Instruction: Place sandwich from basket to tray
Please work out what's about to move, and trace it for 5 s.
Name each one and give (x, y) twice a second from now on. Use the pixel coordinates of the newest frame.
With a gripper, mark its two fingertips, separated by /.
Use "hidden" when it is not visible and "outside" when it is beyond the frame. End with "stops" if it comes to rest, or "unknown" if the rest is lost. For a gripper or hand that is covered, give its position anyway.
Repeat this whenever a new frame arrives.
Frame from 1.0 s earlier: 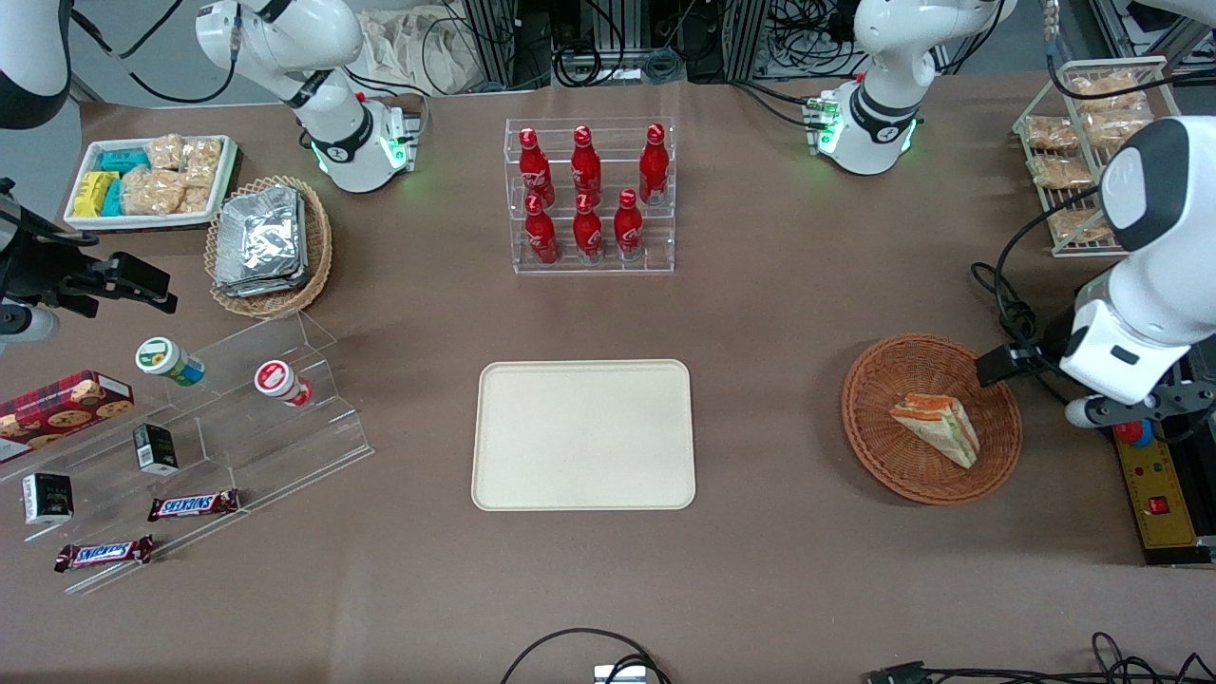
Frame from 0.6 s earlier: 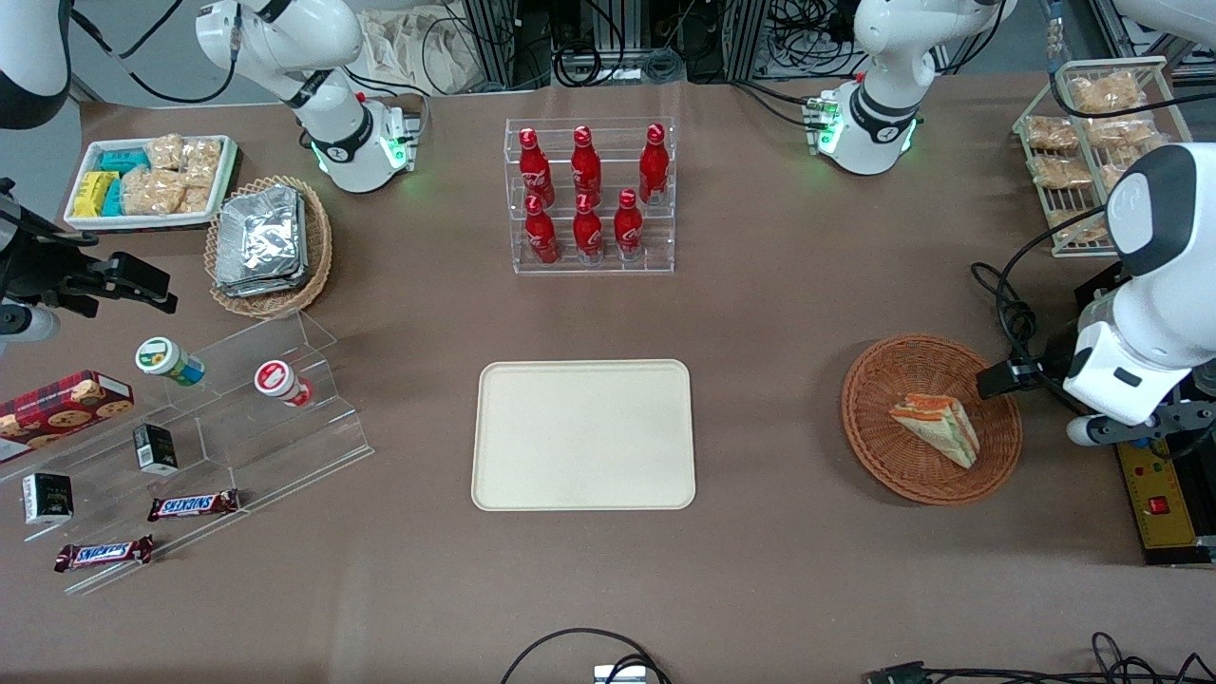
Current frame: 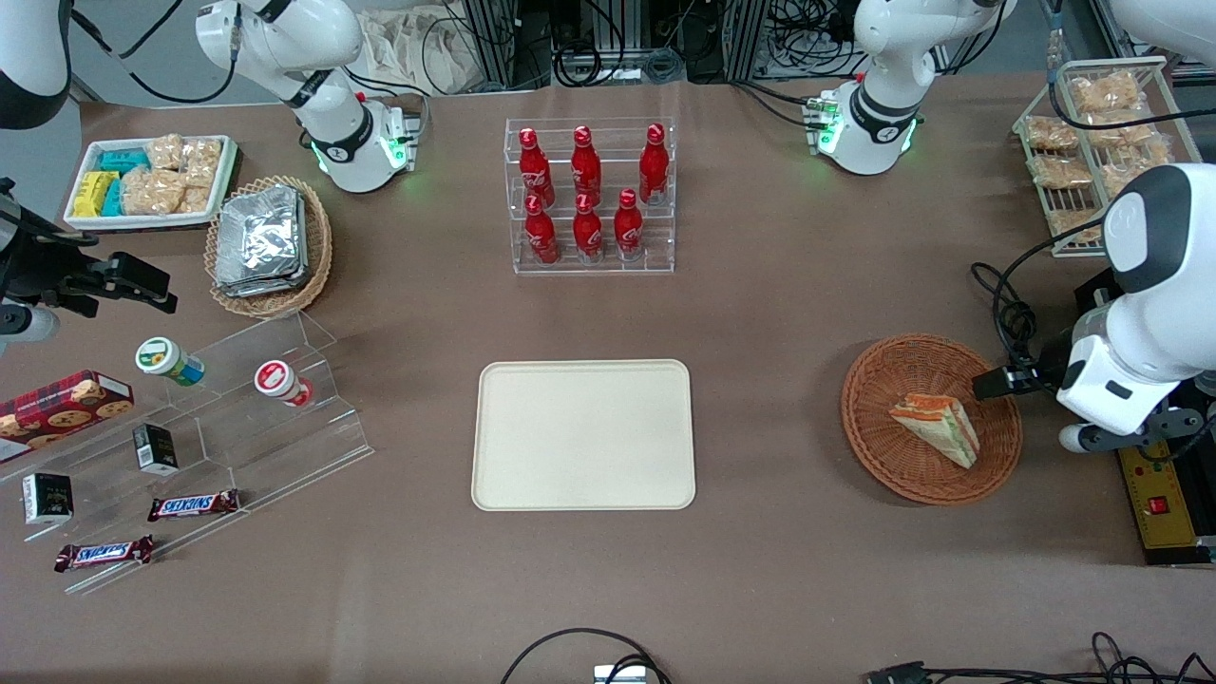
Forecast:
wrapped triangular sandwich: (940, 426) (940, 426) (940, 426) (940, 426) (940, 426) (940, 426) (948, 425) (952, 420) (865, 402) hidden hidden
gripper: (978, 393)/(1043, 380) (959, 401)/(1005, 365) (952, 429)/(982, 388) (947, 427)/(974, 385) (946, 438)/(971, 394) (941, 440)/(965, 396) (939, 431)/(953, 406) (980, 421)/(989, 413) (902, 396)/(913, 392) (744, 381)/(754, 381) (665, 396)/(674, 396)

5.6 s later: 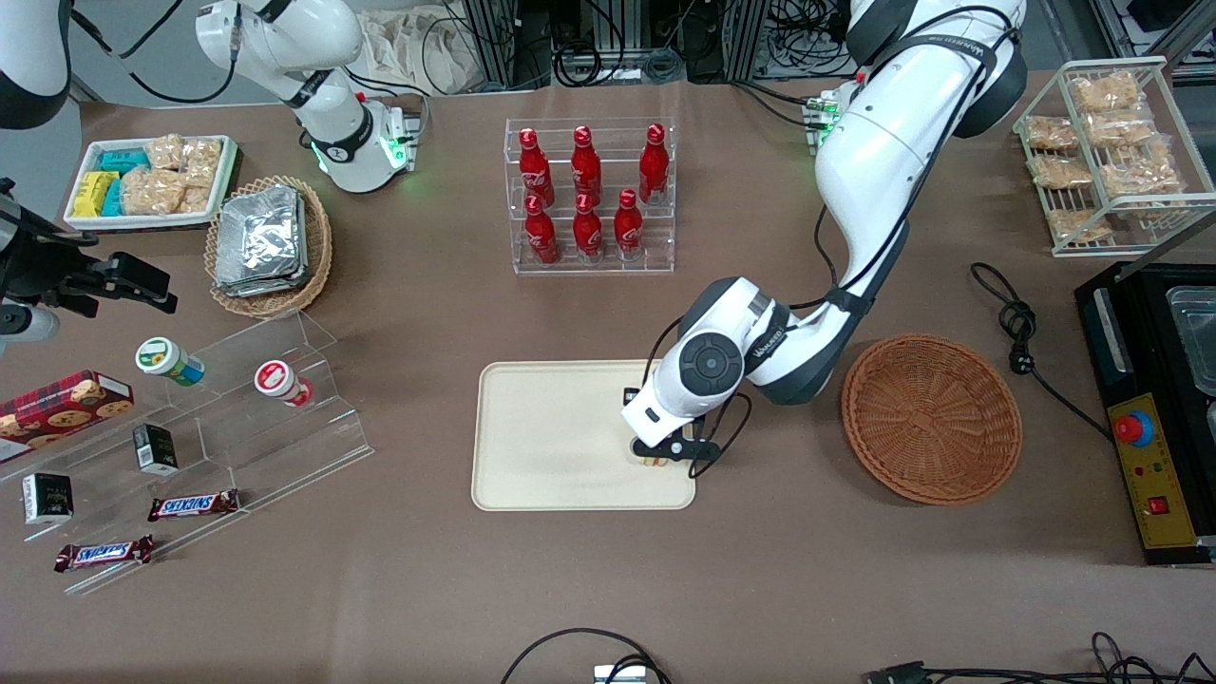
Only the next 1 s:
gripper: (648, 407)/(666, 408) (654, 386)/(711, 388) (776, 353)/(837, 349)

